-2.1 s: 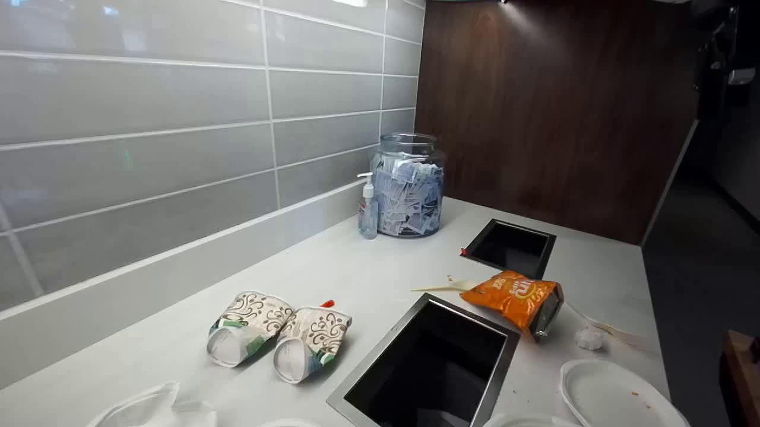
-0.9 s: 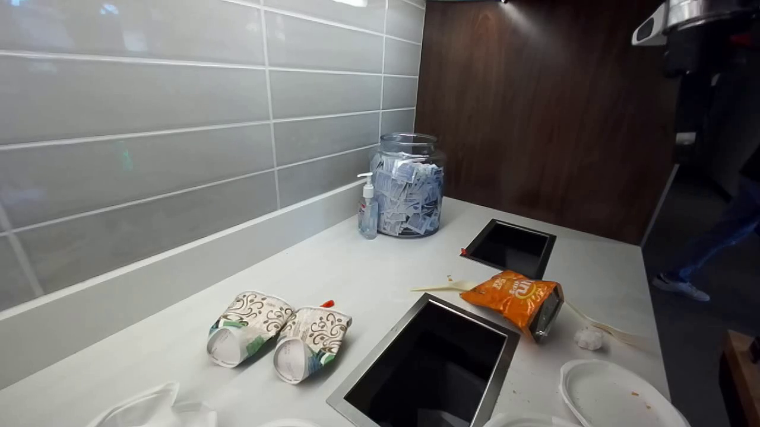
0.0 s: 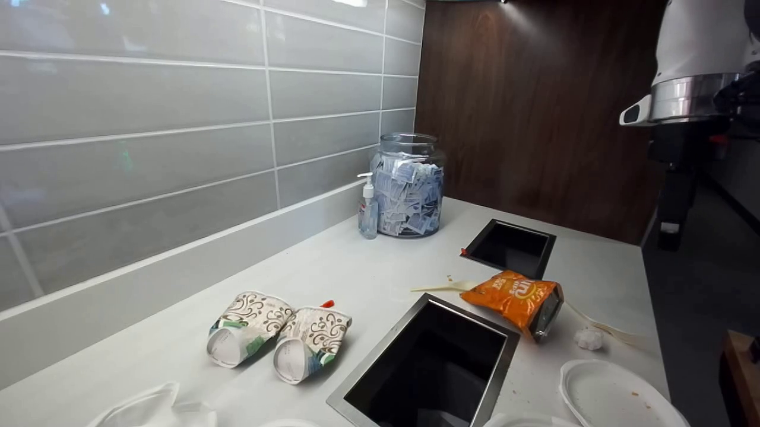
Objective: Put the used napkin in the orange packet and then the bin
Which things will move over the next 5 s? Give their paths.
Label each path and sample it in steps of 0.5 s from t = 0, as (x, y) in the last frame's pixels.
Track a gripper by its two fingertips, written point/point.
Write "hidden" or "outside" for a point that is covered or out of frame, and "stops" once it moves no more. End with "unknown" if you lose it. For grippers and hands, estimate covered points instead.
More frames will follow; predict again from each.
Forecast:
gripper: (672, 239)/(668, 250) (662, 253)/(657, 265) (670, 269)/(661, 286) (677, 304)/(669, 328) (642, 316)/(633, 339) (619, 326)/(611, 349) (607, 330)/(600, 348) (601, 323)/(593, 343) (595, 331)/(589, 343) (591, 336)/(589, 339) (592, 331)/(591, 333)

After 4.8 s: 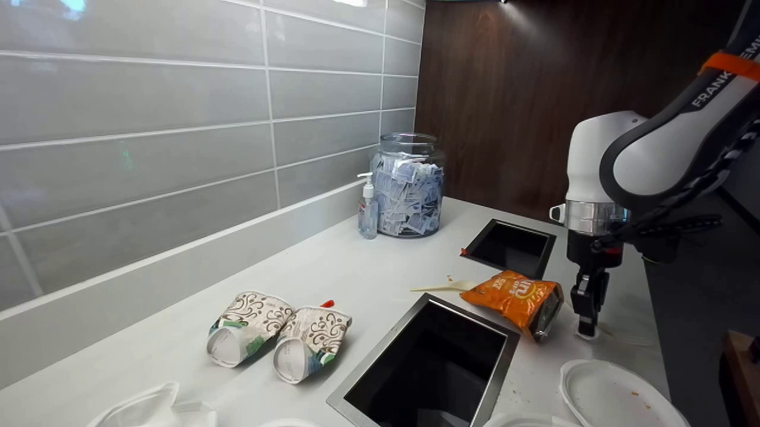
crumpled white napkin: (587, 332) (598, 325) (603, 320) (582, 313) (562, 311) (545, 308) (530, 304) (521, 300) hidden hidden hidden
orange chip packet: (518, 301) (518, 301) (518, 301) (518, 301) (518, 301) (511, 297) (501, 292) (493, 288) (484, 285) stops
gripper: (588, 332)/(587, 334) (604, 330)/(603, 332) (610, 323)/(609, 325) (589, 317)/(589, 320) (568, 315)/(568, 317) (551, 310)/(551, 312) (536, 301)/(535, 303) (527, 300)/(526, 303) (516, 297)/(515, 299) (514, 290)/(508, 302) (523, 289)/(513, 311)

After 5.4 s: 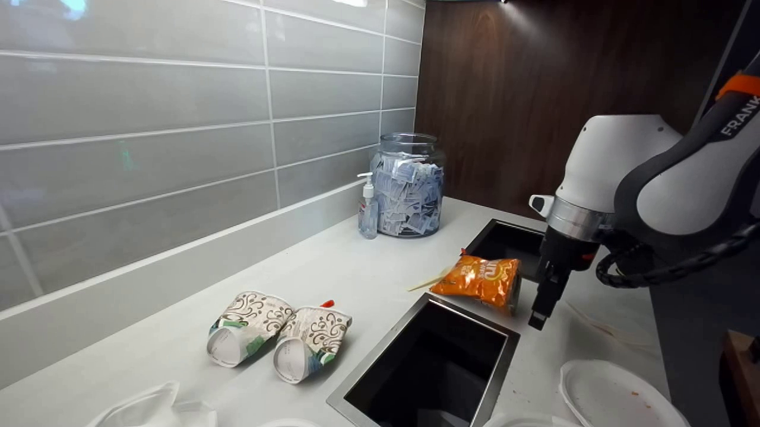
gripper: (544, 302)/(535, 327) (571, 279)/(558, 305) (564, 240)/(546, 260) (535, 247)/(515, 266) (510, 253)/(491, 273) (498, 258)/(480, 278) (492, 275)/(484, 284) (488, 281)/(488, 281) (493, 273)/(493, 273) (497, 259)/(497, 259) (508, 267)/(508, 267)

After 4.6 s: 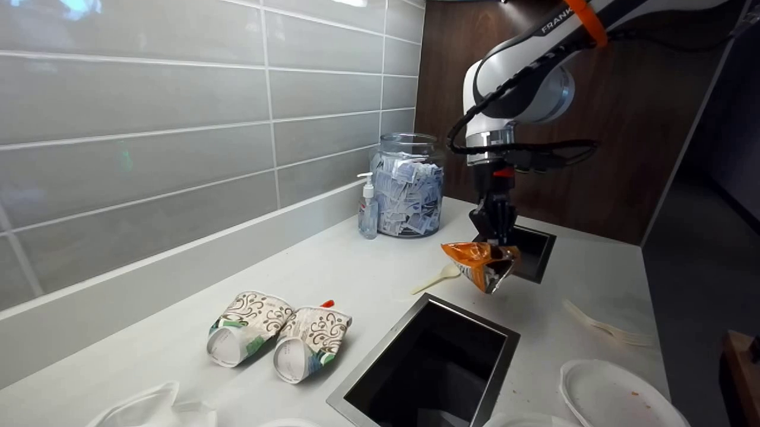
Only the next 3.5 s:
orange chip packet: (482, 263) (483, 279) (484, 295) (445, 382) (415, 415) (409, 419) stops
gripper: (499, 258)/(499, 258) (509, 271)/(509, 271) (505, 294)/(505, 294) (509, 309)/(496, 305) (511, 300)/(484, 292) (538, 274)/(528, 277) (580, 249)/(603, 260) (609, 226)/(659, 237)

